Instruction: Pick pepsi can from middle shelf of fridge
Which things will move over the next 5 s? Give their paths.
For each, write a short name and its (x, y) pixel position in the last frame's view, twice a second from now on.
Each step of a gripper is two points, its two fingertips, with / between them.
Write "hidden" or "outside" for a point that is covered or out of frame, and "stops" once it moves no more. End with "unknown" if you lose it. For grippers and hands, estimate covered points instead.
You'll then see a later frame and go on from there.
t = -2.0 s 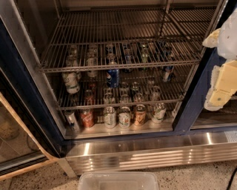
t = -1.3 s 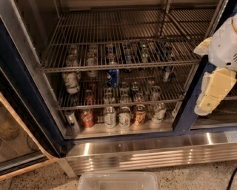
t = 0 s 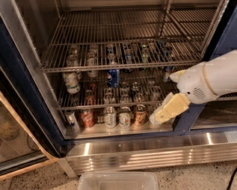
robot gripper with yellow fingers: (152, 121)/(170, 76) (151, 118)/(170, 73) (139, 122)/(162, 79) (123, 123)/(151, 83) (113, 116)/(144, 79) (112, 116)/(144, 80) (111, 114)/(143, 82) (108, 111)/(142, 83) (106, 109)/(141, 82) (105, 106)/(141, 79) (104, 102)/(141, 77)

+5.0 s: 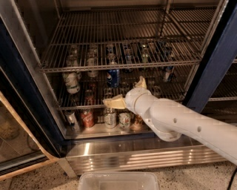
robot gripper with yellow fingers: (104, 102)/(141, 77) (101, 93)/(139, 73) (98, 85)/(137, 69) (93, 81)/(132, 66) (90, 79)/(129, 66) (90, 80)/(128, 67) (90, 79)/(127, 66) (95, 76)/(124, 67) (99, 73)/(121, 67) (101, 72)/(120, 67) (103, 73)/(121, 68)

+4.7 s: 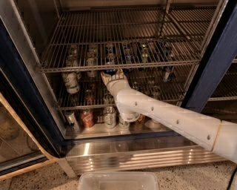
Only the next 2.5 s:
blue Pepsi can: (111, 75) (114, 78) (116, 79) (119, 81) (119, 92) (119, 100)
robot gripper with yellow fingers: (101, 72)/(120, 67) (103, 74)/(122, 69) (105, 75)/(124, 70) (107, 78)/(127, 73) (107, 90)/(128, 84) (107, 99)/(128, 93)

